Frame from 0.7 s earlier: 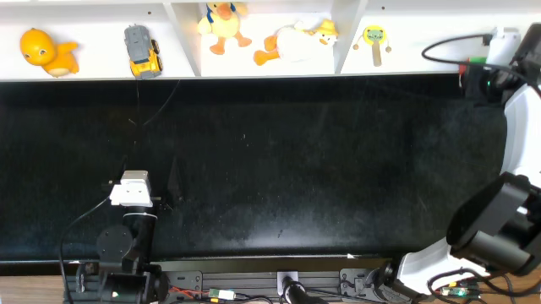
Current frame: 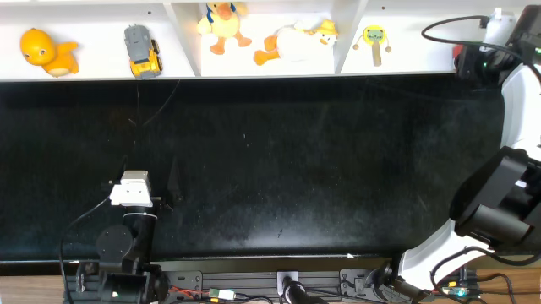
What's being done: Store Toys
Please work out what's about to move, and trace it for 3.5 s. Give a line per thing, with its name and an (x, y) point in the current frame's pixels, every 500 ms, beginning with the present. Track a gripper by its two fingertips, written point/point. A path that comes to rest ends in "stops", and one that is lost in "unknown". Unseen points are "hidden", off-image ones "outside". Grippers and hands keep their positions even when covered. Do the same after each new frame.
Rubik's cube: (471, 56) (465, 52) (460, 50) stops
robot's right gripper: (458, 63)/(479, 63) (452, 57)/(473, 57) (444, 56)/(482, 57) (440, 79)/(484, 80) (396, 103)/(444, 101) (381, 142)/(429, 142) (376, 154)/(421, 156) (381, 149)/(429, 152)

